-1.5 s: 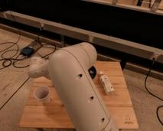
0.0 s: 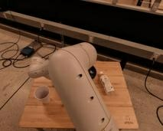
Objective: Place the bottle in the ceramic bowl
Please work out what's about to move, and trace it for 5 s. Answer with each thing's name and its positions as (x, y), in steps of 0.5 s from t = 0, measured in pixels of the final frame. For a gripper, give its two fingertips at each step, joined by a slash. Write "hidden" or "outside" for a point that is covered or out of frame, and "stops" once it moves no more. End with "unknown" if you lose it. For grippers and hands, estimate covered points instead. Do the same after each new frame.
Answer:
white plastic bottle: (107, 83) (107, 83) (107, 83) hidden hidden hidden (107, 83) (107, 83) (107, 83) (109, 81) (109, 73)
robot's right gripper: (58, 72)/(65, 84) (58, 72)/(65, 84) (62, 70)/(68, 83) (76, 70)/(79, 84) (89, 71)/(89, 85) (99, 72)/(96, 86) (108, 77)/(102, 90) (112, 81)/(104, 93) (110, 84)/(105, 91) (109, 85)/(109, 86) (112, 77)/(111, 78)

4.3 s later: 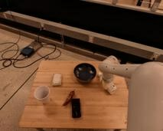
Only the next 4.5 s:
white plastic bottle: (107, 84) (112, 77) (105, 68) (95, 64) (88, 65) (84, 66) (83, 68) (85, 71) stops
robot's right gripper: (109, 86)/(107, 88) (112, 81)/(111, 82) (107, 71)/(107, 72) (95, 67)/(95, 68) (89, 68)/(88, 69) (87, 65)/(83, 73) (86, 67)/(80, 76) (86, 66)/(81, 76) (87, 64)/(83, 74) (86, 64)/(83, 75)

